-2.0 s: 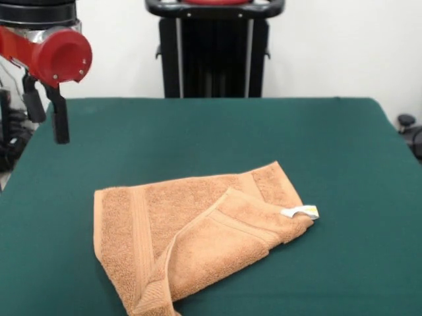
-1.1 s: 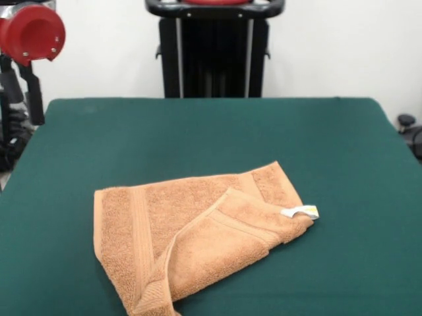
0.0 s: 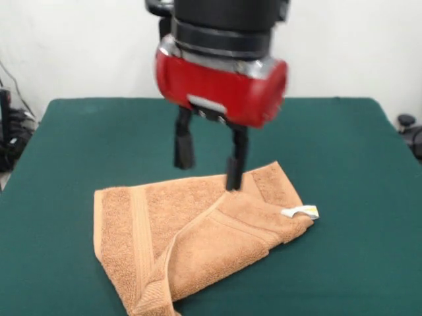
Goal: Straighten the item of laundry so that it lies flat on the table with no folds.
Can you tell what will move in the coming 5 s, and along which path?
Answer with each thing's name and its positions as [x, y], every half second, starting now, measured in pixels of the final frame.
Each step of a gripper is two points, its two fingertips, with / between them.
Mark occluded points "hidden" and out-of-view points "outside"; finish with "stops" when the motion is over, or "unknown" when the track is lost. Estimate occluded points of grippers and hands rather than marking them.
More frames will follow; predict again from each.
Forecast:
gripper: [235, 197]/[198, 183] [225, 253]/[192, 237] [179, 250]/[151, 232] [166, 241]/[139, 222] [193, 266]/[164, 248] [190, 284]/[163, 267] [187, 286]/[162, 270] [181, 281]/[156, 265] [159, 248]/[133, 230] [161, 248]/[133, 229] [169, 267]/[141, 250]

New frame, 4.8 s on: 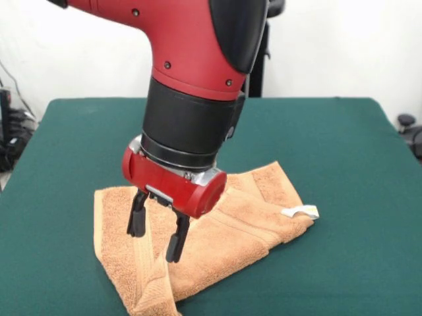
gripper: [166, 258]/[138, 240] [169, 269]/[142, 251] [178, 274]/[153, 258] [187, 278]/[164, 262] [190, 280]/[166, 265] [191, 264]/[167, 248] [217, 232]/[192, 217] [225, 231]/[200, 216] [232, 225]/[208, 211] [238, 219]/[215, 205] [222, 223]/[201, 209]

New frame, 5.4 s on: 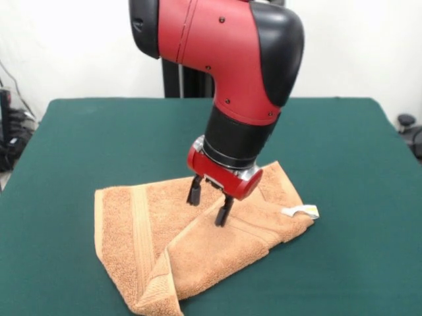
gripper: [215, 224]/[194, 209] [217, 233]/[197, 219] [214, 236]/[194, 221] [214, 236]/[194, 221] [213, 238]/[194, 224] [204, 238]/[204, 238] [204, 237]/[204, 237] [200, 241]/[200, 241] [226, 280]/[226, 280] [245, 297]/[245, 297] [239, 262]/[225, 251]

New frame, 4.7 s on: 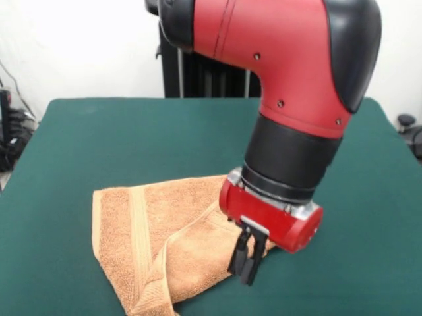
gripper: [241, 288]/[241, 288] [244, 255]/[217, 235] [258, 239]/[231, 220] [246, 227]/[223, 209] [224, 213]/[205, 195] [216, 218]/[197, 201] [209, 242]/[190, 226] [209, 243]/[191, 226] [202, 236]/[202, 236] stops

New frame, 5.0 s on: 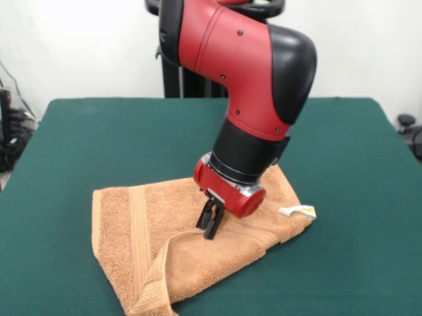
orange towel: [187, 232] [186, 234] [185, 242] [184, 250] [184, 250] [185, 252] [187, 256] [192, 266] [197, 275] [204, 276] [220, 273]
gripper: [203, 236]/[203, 236] [202, 241]/[202, 241] [202, 249]/[202, 249] [201, 255]/[201, 255] [209, 237]/[209, 237] [218, 229]/[218, 229] [219, 276]/[219, 276] outside outside outside outside

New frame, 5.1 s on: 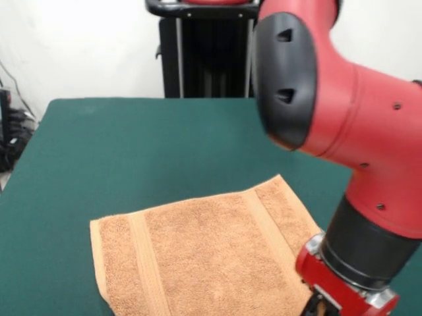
gripper: outside outside outside [368, 300]/[336, 268] [349, 231]/[321, 203] [252, 240]/[237, 215] [238, 248]/[224, 225] [236, 267]/[220, 245] [229, 281]/[214, 259] [212, 278]/[199, 258] [210, 278]/[198, 260]

